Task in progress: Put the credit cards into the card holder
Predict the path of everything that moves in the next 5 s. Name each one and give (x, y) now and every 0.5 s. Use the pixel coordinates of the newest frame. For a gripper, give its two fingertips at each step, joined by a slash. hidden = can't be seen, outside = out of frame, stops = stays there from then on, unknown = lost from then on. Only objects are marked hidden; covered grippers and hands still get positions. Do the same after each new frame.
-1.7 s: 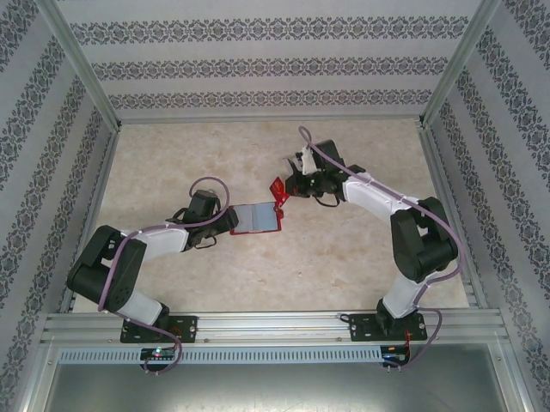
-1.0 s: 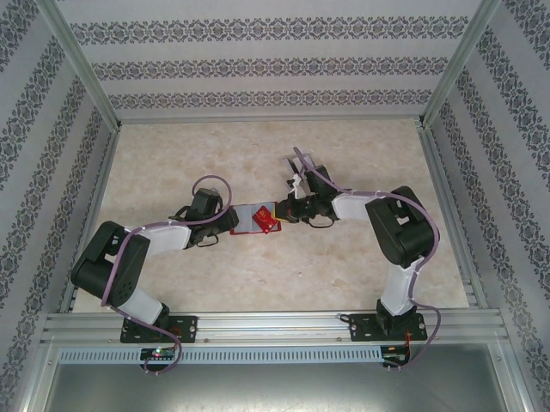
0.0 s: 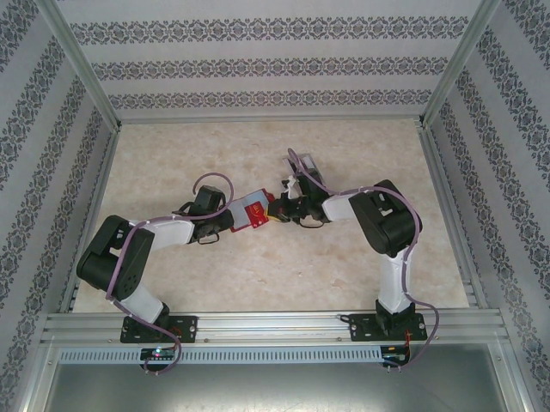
red credit card: (257, 214) (254, 209) (251, 208) (247, 209) (244, 211) (241, 214) (239, 216) (236, 218) stops
robot's left gripper: (226, 220)/(230, 219) (226, 220)/(229, 219) (225, 220)/(227, 219) (225, 220)/(226, 219) (225, 219)/(226, 219) (224, 219)/(225, 219) (224, 219)/(225, 219) (223, 220)/(225, 219) (211, 224)/(217, 221) stops
robot's right gripper: (265, 214)/(265, 214) (263, 208)/(263, 208) (259, 204)/(259, 204) (254, 208)/(255, 208) (252, 211)/(252, 211) (246, 215)/(247, 216) (250, 219)/(250, 220) (245, 222)/(246, 223) (268, 198)/(275, 198) (261, 204)/(271, 202) (255, 224)/(266, 223)

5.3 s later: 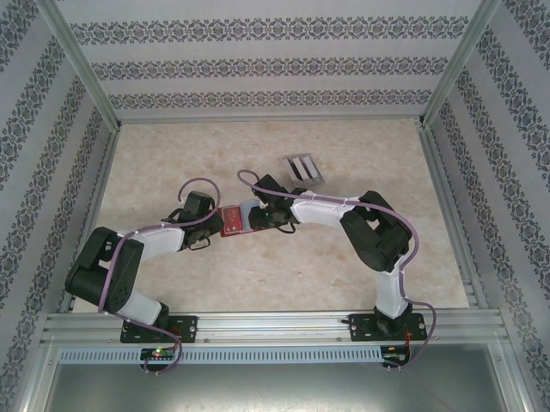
robot's right gripper: (254, 223)/(263, 222) (255, 222)/(256, 222) (251, 220)/(261, 219) (249, 221)/(261, 219) (240, 223)/(243, 223) (233, 220)/(239, 219) (257, 209)/(267, 208) (255, 222)/(264, 220) (252, 223)/(262, 221) (242, 224)/(248, 223) (234, 220)/(240, 219)

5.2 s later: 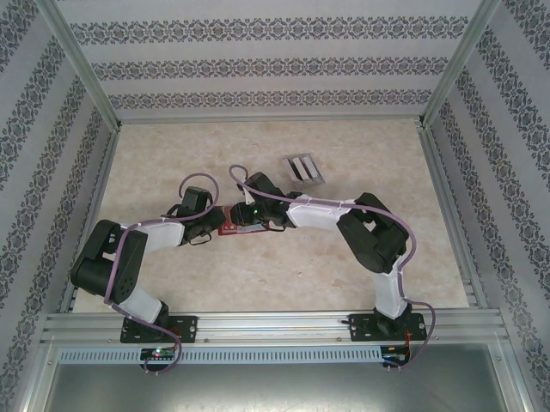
robot's left gripper: (217, 220)/(222, 217) (218, 220)/(223, 217) (218, 220)/(223, 217) (218, 220)/(223, 217) (218, 219)/(223, 217) (218, 223)/(231, 216) (229, 223)/(240, 217) (233, 222)/(244, 216) (234, 224)/(239, 221) (233, 225)/(233, 224) (232, 224)/(233, 224)
robot's right gripper: (233, 217)/(239, 216) (248, 205)/(256, 204) (254, 220)/(265, 220) (254, 221)/(259, 221) (252, 219)/(257, 219) (242, 216)/(246, 216) (247, 205)/(250, 206) (245, 209)/(245, 209) (244, 210)/(245, 210) (244, 210)/(246, 211) (251, 203)/(257, 204)

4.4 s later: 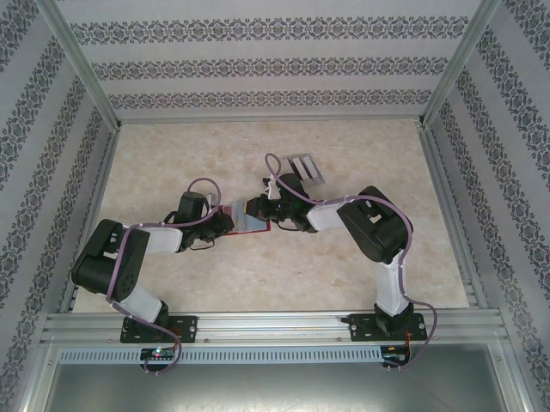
white card with red circles: (300, 169) (300, 169) (300, 169) hidden hidden hidden hidden hidden hidden hidden (253, 214)
robot's left gripper: (233, 224)/(234, 224) (232, 224)/(233, 224) (225, 220)/(230, 217) (206, 219)/(219, 213) (205, 227)/(221, 222) (206, 228)/(222, 223) (207, 228)/(223, 223) (208, 228)/(224, 223) (214, 229)/(229, 224) (218, 228)/(230, 225) (213, 230)/(222, 226)
robot's right gripper: (244, 210)/(245, 211) (252, 202)/(257, 203) (242, 210)/(248, 210) (252, 203)/(262, 202) (288, 170)/(305, 165) (291, 172)/(307, 165) (301, 166)/(310, 161) (303, 164)/(303, 164) (294, 163)/(295, 163) (269, 197)/(270, 197) (261, 211)/(261, 211)

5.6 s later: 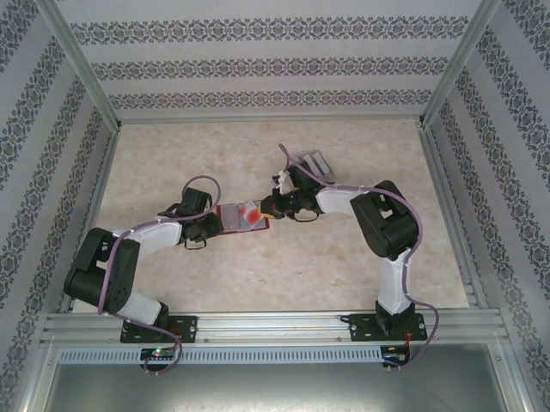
white card with red circles: (252, 215) (247, 214) (247, 214) (246, 216) (241, 213) (237, 211) (235, 212) (229, 214) (225, 215) (227, 220) (227, 221)
robot's right gripper: (259, 212)/(259, 212) (255, 212)/(256, 212) (254, 212)/(255, 213) (254, 215)/(255, 216) (248, 210)/(248, 211) (244, 213)/(245, 214) (243, 212)/(244, 213) (238, 214)/(238, 214) (232, 217)/(233, 218) (232, 216)/(239, 219) (247, 206)/(260, 205)

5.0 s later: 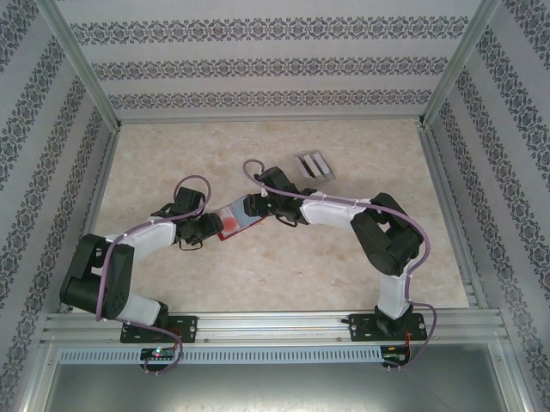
red card holder: (238, 217) (234, 220) (231, 222) (227, 224) (221, 228) (222, 225) (223, 224) (227, 223) stops
robot's left gripper: (206, 234)/(219, 228) (206, 234)/(219, 227) (207, 234)/(220, 226) (208, 230)/(220, 223) (222, 223)/(232, 217) (216, 220)/(227, 214) (210, 229)/(218, 225) (220, 227)/(223, 225) (220, 227)/(225, 224) (214, 231)/(222, 227) (215, 232)/(221, 229)
robot's right gripper: (248, 206)/(260, 204) (254, 208)/(266, 203) (258, 206)/(259, 205) (250, 218)/(251, 218) (235, 230)/(237, 230) (242, 223)/(249, 222) (243, 220)/(243, 220) (241, 220)/(242, 220) (236, 217)/(237, 217) (238, 216)/(238, 216) (232, 215)/(233, 215)

